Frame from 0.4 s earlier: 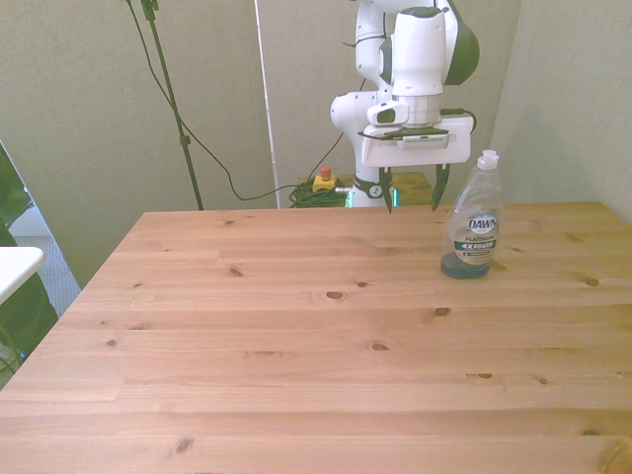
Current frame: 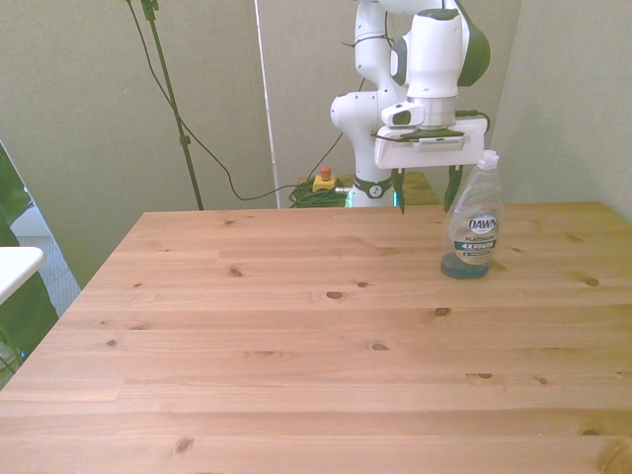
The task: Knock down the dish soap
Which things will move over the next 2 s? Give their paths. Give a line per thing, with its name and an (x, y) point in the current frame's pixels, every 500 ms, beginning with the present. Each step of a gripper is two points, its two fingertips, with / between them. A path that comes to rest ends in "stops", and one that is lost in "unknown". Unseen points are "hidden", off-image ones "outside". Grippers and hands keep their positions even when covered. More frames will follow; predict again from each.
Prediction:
gripper: (406, 209)/(445, 207) (443, 200)/(477, 199) (471, 195)/(490, 195) (480, 200)/(481, 200) (481, 233)/(481, 233)

